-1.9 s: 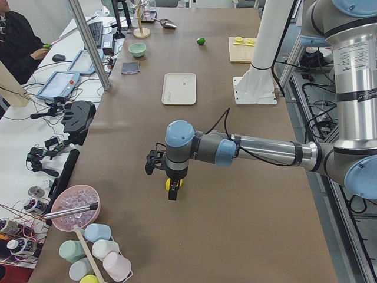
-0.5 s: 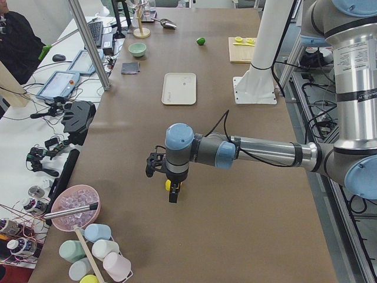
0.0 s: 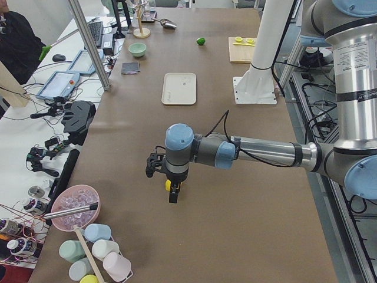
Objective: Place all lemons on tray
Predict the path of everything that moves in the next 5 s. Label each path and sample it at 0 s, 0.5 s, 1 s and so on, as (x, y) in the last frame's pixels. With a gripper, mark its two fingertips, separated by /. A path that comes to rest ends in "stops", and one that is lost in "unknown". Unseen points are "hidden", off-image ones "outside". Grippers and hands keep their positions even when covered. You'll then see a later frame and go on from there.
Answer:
robot's left gripper: (174, 201)/(178, 181) (173, 201)/(177, 181) (173, 201)/(177, 181) (171, 198)/(176, 178) (169, 196)/(174, 177) (162, 194)/(169, 175) (160, 192)/(167, 173) stops
robot's right gripper: (194, 4)/outside (194, 4)/outside (194, 4)/outside (194, 4)/outside (193, 4)/outside (192, 4)/outside (190, 5)/(189, 1) (188, 12)/(186, 8) (188, 25)/(186, 21) (194, 36)/(192, 32) (199, 42)/(197, 37)

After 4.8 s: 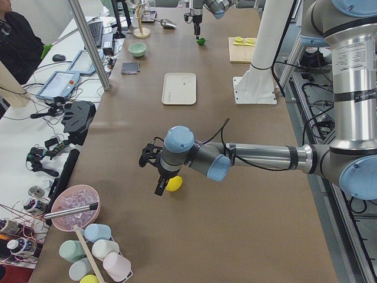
yellow lemon: (174, 183) (174, 183) (174, 183) (174, 183) (174, 183) (174, 183) (174, 183) (174, 183) (174, 183) (173, 176) (172, 149)
green lime: (201, 41) (201, 41) (200, 40) (199, 39) (196, 39) (191, 40) (187, 41) (185, 43) (184, 44) (185, 46) hidden
robot's left gripper: (159, 192)/(168, 173) (159, 192)/(168, 173) (160, 191)/(168, 173) (161, 191)/(169, 172) (161, 190)/(169, 172) (164, 186)/(168, 168) (165, 187)/(164, 169) (168, 190)/(167, 173) (173, 191)/(171, 174) (175, 185)/(174, 172) (165, 150)/(164, 137)
robot's right gripper: (197, 41)/(196, 36) (201, 43)/(199, 38) (201, 45)/(199, 40) (200, 44)/(198, 41) (196, 39)/(195, 38) (189, 41)/(188, 39) (185, 43)/(185, 42) (184, 46)/(183, 44) (183, 47)/(182, 45) (184, 48)/(183, 46) (185, 56)/(184, 55)

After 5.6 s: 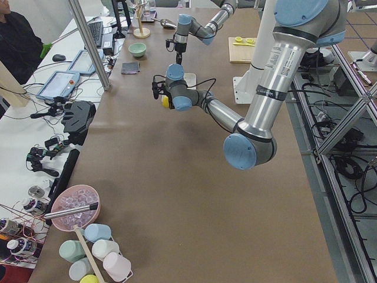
yellow lemon: (169, 101) (175, 96) (180, 91) stops
robot's left gripper: (170, 109)/(169, 98) (181, 98)/(179, 88) (184, 94)/(182, 85) (184, 96)/(182, 87) (179, 93)/(179, 81) (167, 96)/(171, 85) (155, 128)/(161, 116) (159, 162)/(166, 147) (151, 188)/(160, 170) (158, 195)/(166, 175) (164, 202)/(171, 181)
robot's right gripper: (177, 71)/(176, 68) (179, 77)/(178, 74) (178, 78)/(178, 75) (173, 70)/(174, 67) (166, 57)/(167, 54) (166, 39)/(165, 35) (169, 27)/(167, 22) (178, 18)/(176, 13) (187, 9)/(185, 4) (193, 3)/outside (195, 3)/outside

